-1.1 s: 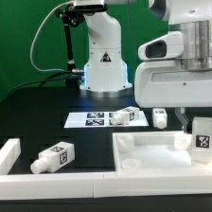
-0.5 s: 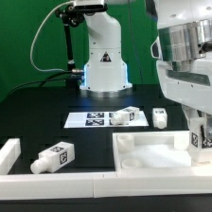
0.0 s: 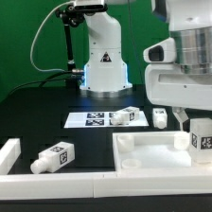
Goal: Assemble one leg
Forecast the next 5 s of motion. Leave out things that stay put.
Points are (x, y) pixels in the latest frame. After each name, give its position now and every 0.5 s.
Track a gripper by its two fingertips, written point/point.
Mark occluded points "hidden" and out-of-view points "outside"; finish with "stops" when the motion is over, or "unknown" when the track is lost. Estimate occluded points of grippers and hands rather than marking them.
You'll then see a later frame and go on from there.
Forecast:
gripper: (192, 131)/outside (185, 135)/outside (196, 135)/outside (195, 135)/outside (199, 134)/(209, 139) (188, 134)/outside (183, 138)/outside (192, 138)/outside (195, 137)/outside (203, 136)/(210, 141) (191, 136)/outside

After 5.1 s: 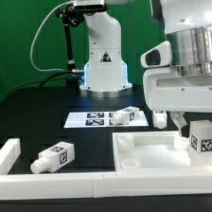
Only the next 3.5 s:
gripper: (190, 137)/outside (185, 137)/outside (191, 138)/outside (193, 138)/outside (193, 135)/(205, 140) (197, 134)/(201, 140) (199, 133)/(197, 140) (205, 106)/(205, 114)

